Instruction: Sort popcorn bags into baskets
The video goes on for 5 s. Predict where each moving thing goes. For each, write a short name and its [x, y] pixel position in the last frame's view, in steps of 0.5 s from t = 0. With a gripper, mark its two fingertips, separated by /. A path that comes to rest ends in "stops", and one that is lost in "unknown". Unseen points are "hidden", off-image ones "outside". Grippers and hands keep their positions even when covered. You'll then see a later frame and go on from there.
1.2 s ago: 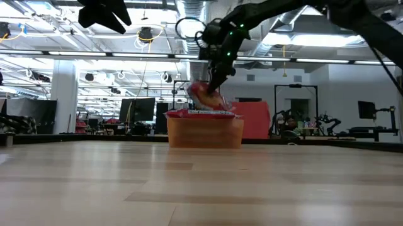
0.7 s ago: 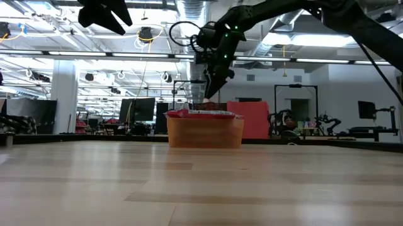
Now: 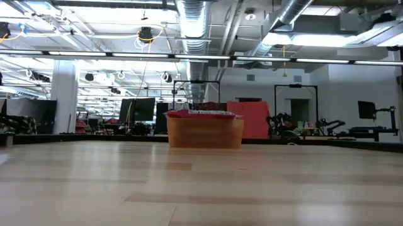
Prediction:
robot's left gripper: outside outside [102, 14]/outside [108, 63]/[104, 47] [107, 71]/[105, 55] stops
robot's right gripper: outside outside outside/[321, 9] [330, 15]/[316, 33] [331, 47]/[318, 62] stops

